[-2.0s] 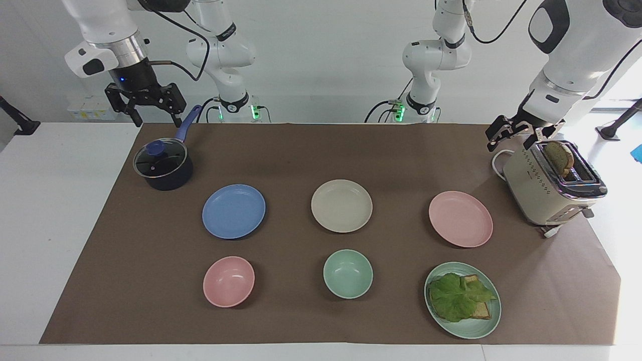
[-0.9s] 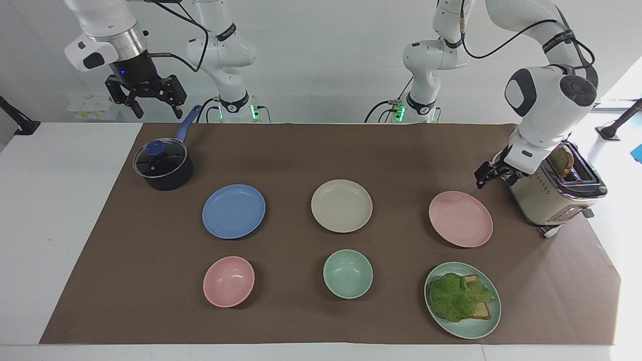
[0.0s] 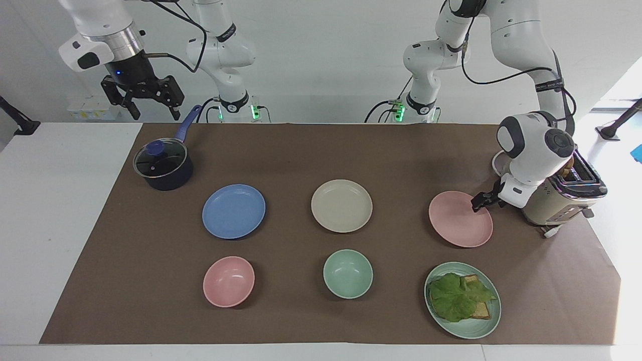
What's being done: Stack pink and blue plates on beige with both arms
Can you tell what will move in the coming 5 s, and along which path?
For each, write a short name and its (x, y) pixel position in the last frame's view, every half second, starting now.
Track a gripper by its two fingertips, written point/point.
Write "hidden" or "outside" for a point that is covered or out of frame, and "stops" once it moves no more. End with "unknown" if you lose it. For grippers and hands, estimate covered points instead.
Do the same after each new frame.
pink plate: (460, 219) (460, 218) (454, 209) (412, 194) (357, 194) (343, 201) stops
robot's left gripper: (477, 210)/(501, 205) (482, 210)/(490, 208) (484, 200)/(485, 200) (442, 184)/(443, 184) (380, 185)/(381, 185) (370, 192)/(382, 190) (391, 197)/(416, 192) (445, 191)/(474, 191) (480, 162)/(514, 162) (488, 156)/(522, 155) (488, 156)/(522, 155)
robot's right gripper: (139, 117)/(176, 117) (139, 117)/(176, 117) (139, 117)/(176, 117) (138, 117)/(176, 117) (138, 117)/(176, 117) (138, 117)/(176, 117) (138, 117)/(176, 117) (139, 124)/(177, 124) (160, 156)/(193, 158) (175, 183)/(205, 185) (181, 194)/(209, 195)

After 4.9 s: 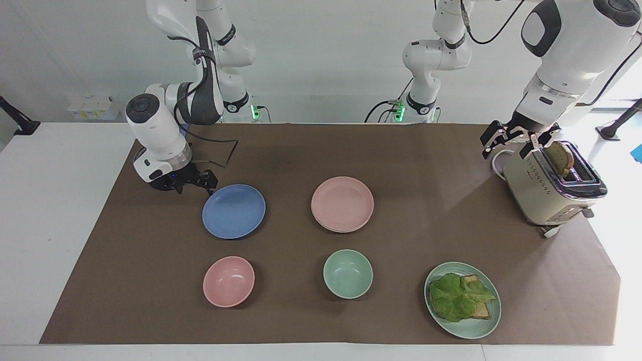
blue plate: (234, 212) (234, 212) (234, 212) (236, 213) (254, 194) (288, 185) (308, 183) (327, 191) (340, 195) (340, 202) (342, 203)
robot's right gripper: (182, 192)/(210, 193) (182, 201)/(207, 202) (196, 211)/(206, 211) (205, 209)/(206, 209) (219, 191)/(219, 191) (253, 184)/(254, 184) (273, 182)/(274, 182) (292, 193)/(293, 193) (308, 195)/(309, 195) (306, 200)/(313, 199) (298, 199)/(325, 195)

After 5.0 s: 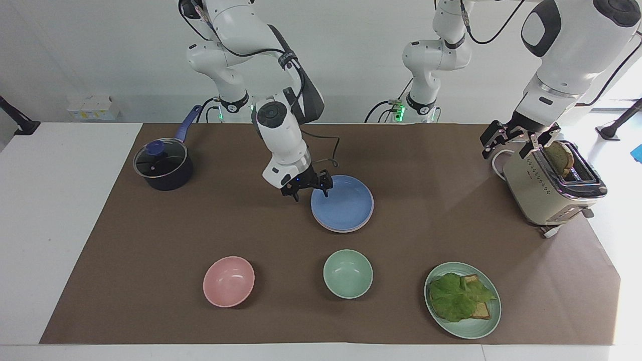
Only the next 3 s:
robot's right gripper: (299, 199)/(325, 195) (246, 189)/(277, 187) (191, 166)/(225, 166) (167, 148)/(202, 147) (156, 126)/(192, 127) (153, 118)/(190, 119) (153, 118)/(190, 120)

